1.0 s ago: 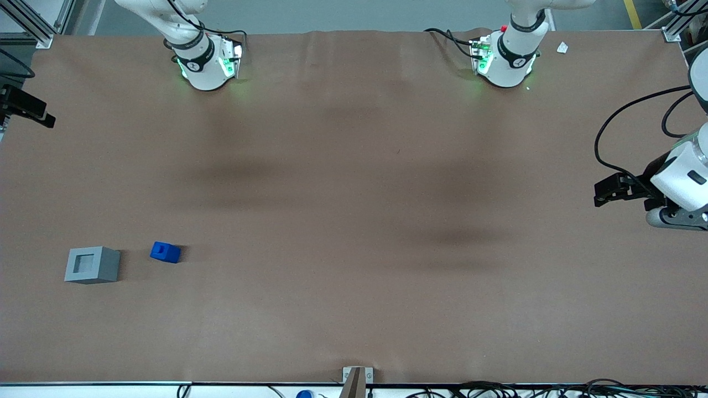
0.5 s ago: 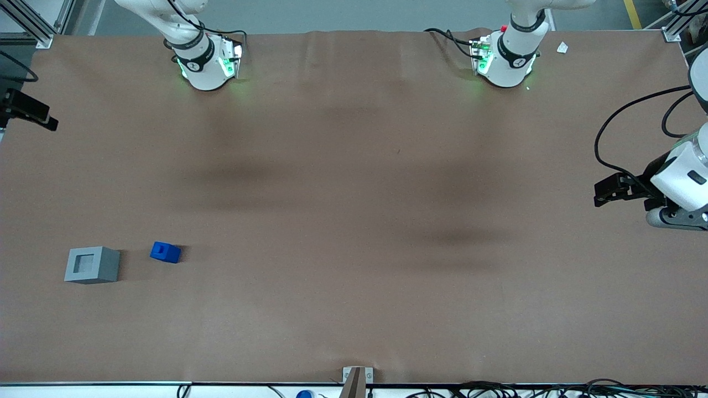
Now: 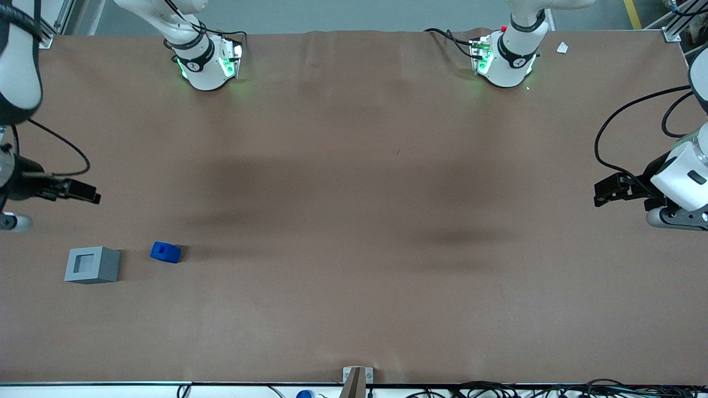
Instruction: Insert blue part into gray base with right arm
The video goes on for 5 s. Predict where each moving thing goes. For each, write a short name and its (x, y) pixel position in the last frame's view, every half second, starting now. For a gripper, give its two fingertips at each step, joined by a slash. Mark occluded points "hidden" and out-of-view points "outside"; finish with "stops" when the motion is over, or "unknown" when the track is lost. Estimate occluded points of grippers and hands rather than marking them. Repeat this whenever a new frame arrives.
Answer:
blue block part: (166, 252) (166, 252) (166, 252) (166, 252) (166, 252) (166, 252) (140, 250) (111, 250) (85, 252) (80, 259) (75, 261)
gripper: (59, 198)/(98, 201) (90, 233)/(123, 239) (129, 247)/(157, 253) (144, 248)/(172, 253) (147, 250)/(171, 255) (152, 252)/(167, 255) (130, 251)/(146, 253) (90, 246)/(108, 245) (66, 255)/(84, 254) (62, 262)/(81, 261) (56, 265)/(74, 263)

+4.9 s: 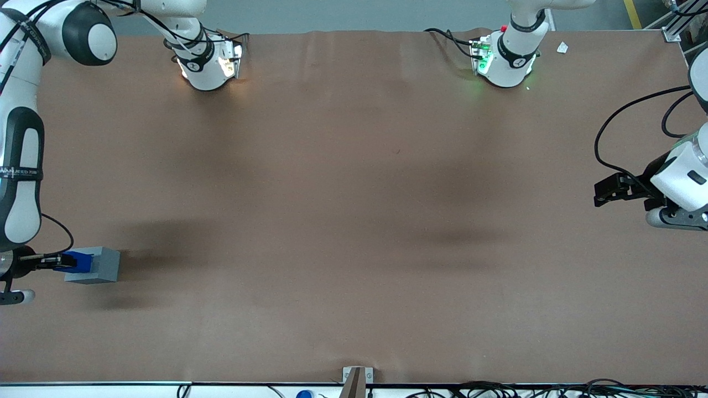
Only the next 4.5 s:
gripper: (57, 265)/(75, 263) (58, 264)/(76, 263) (58, 264)/(76, 263) (59, 264)/(77, 262) (62, 265)/(79, 263) (51, 266)/(80, 265) (28, 267)/(64, 266) (24, 222)/(63, 221) (42, 163)/(82, 163) (62, 151)/(103, 152)

